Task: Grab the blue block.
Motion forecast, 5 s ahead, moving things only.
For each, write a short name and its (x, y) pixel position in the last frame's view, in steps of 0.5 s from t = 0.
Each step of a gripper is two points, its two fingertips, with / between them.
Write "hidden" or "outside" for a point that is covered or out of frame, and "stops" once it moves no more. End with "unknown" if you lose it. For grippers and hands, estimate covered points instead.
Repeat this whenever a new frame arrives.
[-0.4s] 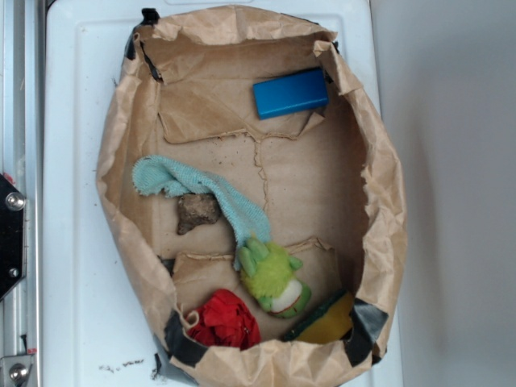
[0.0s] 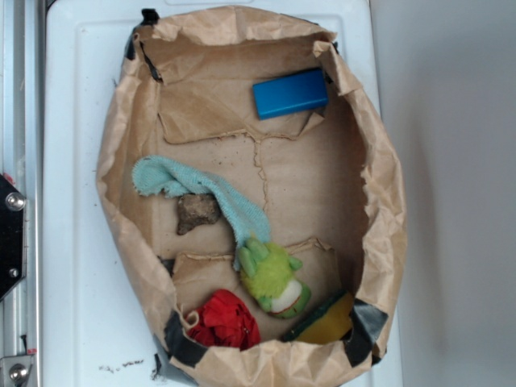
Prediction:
black robot gripper: outside outside (253, 216)/(246, 101) (277, 210)/(268, 97) (284, 210)/(274, 97) (275, 230)/(267, 117) (285, 219)/(274, 113) (304, 201)/(291, 95) (318, 183)/(303, 79) (319, 170)/(304, 73) (320, 160)/(305, 73)

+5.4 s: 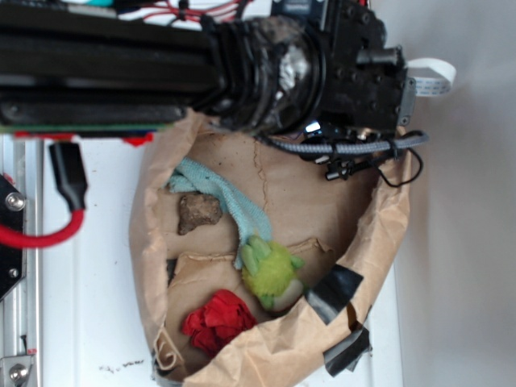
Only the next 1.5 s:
blue block: hidden (300, 109) (297, 109) (272, 128)
black robot gripper: (325, 153)/(311, 77) (324, 130)/(315, 85) (322, 125)/(314, 86) (297, 144)/(289, 104)

